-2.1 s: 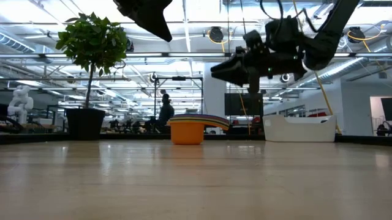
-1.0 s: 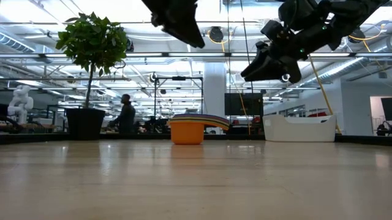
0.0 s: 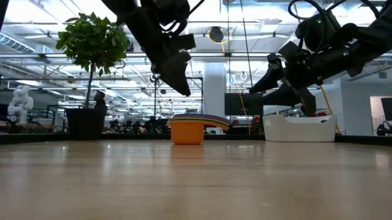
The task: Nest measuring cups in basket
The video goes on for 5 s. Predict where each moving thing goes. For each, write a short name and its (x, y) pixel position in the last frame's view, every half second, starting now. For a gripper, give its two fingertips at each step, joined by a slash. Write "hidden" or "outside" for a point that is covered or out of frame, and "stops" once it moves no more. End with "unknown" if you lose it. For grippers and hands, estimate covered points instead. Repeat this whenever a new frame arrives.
nested measuring cups with orange outer cup: (192, 128) (192, 128) (191, 128) (188, 129) (182, 129) (178, 128) (176, 126) (176, 126) (176, 126) (176, 126) (188, 127)
small blue measuring cup: (194, 119) (194, 119) (193, 119) (190, 119) (186, 118) (182, 117) (179, 115) (179, 115) (180, 115) (180, 114) (179, 120)
robot's left gripper: (186, 93)/(189, 95) (179, 107)/(183, 109) (179, 110)/(183, 111) (174, 114)/(178, 116) (171, 116)/(174, 119) (169, 118)/(173, 120) (163, 124)/(167, 127) stops
robot's right gripper: (257, 100)/(252, 90) (256, 98)/(251, 89) (256, 97)/(251, 88) (256, 98)/(251, 89) (244, 122)/(237, 105) (213, 133)/(206, 113) (215, 138)/(208, 120) (221, 134)/(213, 117) (217, 130)/(209, 116) (212, 125)/(204, 112) (206, 117)/(200, 103)

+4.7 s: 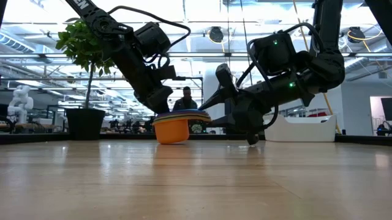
nested measuring cups with orange outer cup: (176, 126) (196, 127) (216, 128) (224, 128) stops
small blue measuring cup: (180, 114) (178, 124) (175, 134) (175, 138) stops
robot's left gripper: (164, 125)/(167, 128) (163, 127)/(166, 130) (161, 129)/(163, 132) (162, 128)/(164, 131) (172, 119)/(174, 121) (199, 78)/(203, 78) (198, 81)/(205, 81) (204, 82)/(214, 80) (201, 84)/(215, 80) (201, 95)/(212, 88) (199, 97)/(209, 93)
robot's right gripper: (211, 123)/(203, 110) (203, 108)/(198, 93) (203, 110)/(199, 95) (203, 85)/(202, 69) (214, 87)/(214, 71) (219, 41)/(225, 28) (261, 12)/(268, 5) (277, 8)/(285, 4) (265, 7)/(270, 6) (261, 9)/(265, 9) (261, 10)/(265, 8)

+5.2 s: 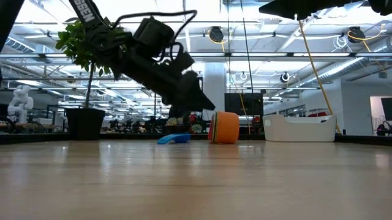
nested measuring cups with orange outer cup: (224, 128) (224, 128) (224, 128) (216, 117) (208, 107) (200, 97) (177, 118) (180, 128) stops
robot's left gripper: (203, 108)/(214, 107) (201, 120)/(216, 112) (216, 128)/(232, 121) (222, 126)/(233, 122) (225, 119)/(228, 119) (194, 97)/(193, 100) (154, 122)/(147, 128) (176, 113)/(154, 134) (155, 61)/(147, 72) (161, 68)/(165, 73) (165, 96)/(173, 95)
robot's right gripper: (261, 10)/(265, 8) (261, 10)/(265, 8) (261, 10)/(265, 8) (261, 10)/(265, 8) (261, 11)/(265, 8) (265, 19)/(270, 14) stops

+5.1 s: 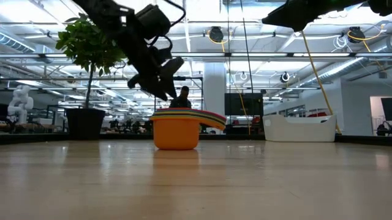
robot's left gripper: (168, 99)/(176, 97) (162, 113)/(170, 111) (167, 118)/(176, 114) (164, 144)/(180, 137) (173, 141)/(185, 133) (179, 138)/(185, 135) (188, 138)/(189, 137) (204, 118)/(204, 118) (210, 112)/(210, 111) (201, 121)/(203, 121) (188, 130)/(189, 130)
robot's right gripper: (264, 20)/(269, 16) (263, 19)/(268, 15) (262, 19)/(267, 15) (262, 19)/(267, 15) (262, 19)/(267, 15) (262, 19)/(267, 15) (262, 19)/(267, 15) (261, 12)/(267, 13) (243, 45)/(247, 47) (227, 84)/(232, 87) (221, 112)/(229, 119)

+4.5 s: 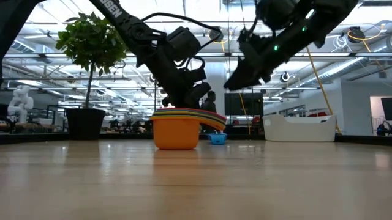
small blue measuring cup: (217, 139) (217, 139) (216, 139) (215, 139) (210, 136) (213, 120) (230, 85) (211, 69) (189, 87) stops
robot's left gripper: (201, 121)/(203, 121) (188, 130)/(189, 130) (187, 130)/(189, 131) (192, 127)/(194, 127) (191, 124)/(192, 124) (188, 82)/(189, 81) (191, 68)/(192, 67) (190, 55)/(192, 52) (156, 43)/(160, 40) (155, 37)/(158, 34) (157, 36)/(160, 33)
robot's right gripper: (227, 84)/(232, 87) (221, 112)/(229, 119) (225, 133)/(233, 138) (214, 134)/(224, 143) (217, 145)/(221, 147) (223, 123)/(223, 123) (249, 83)/(249, 83) (229, 70)/(229, 70) (210, 97)/(210, 97) (215, 84)/(215, 84) (214, 85)/(214, 85)

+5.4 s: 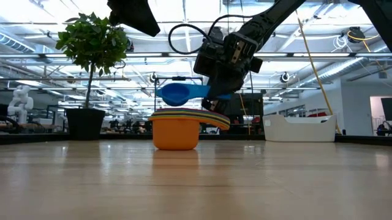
small blue measuring cup: (187, 94) (191, 109) (197, 115) (187, 113) (181, 112) stops
robot's left gripper: (156, 36)/(160, 33) (156, 36)/(160, 33) (157, 36)/(160, 33) (156, 36)/(160, 33) (156, 65)/(158, 64) (170, 84)/(171, 84) (177, 100)/(176, 100) (177, 99)/(176, 100) (181, 98)/(180, 97) (181, 98)/(180, 98) (181, 108)/(181, 107)
robot's right gripper: (213, 93)/(213, 93) (218, 102)/(216, 109) (211, 102)/(208, 112) (211, 76)/(206, 87) (240, 79)/(232, 90) (245, 102)/(239, 106) (251, 103)/(246, 109) (248, 95)/(243, 104) (232, 82)/(225, 94) (200, 119)/(197, 125) (205, 120)/(204, 121)

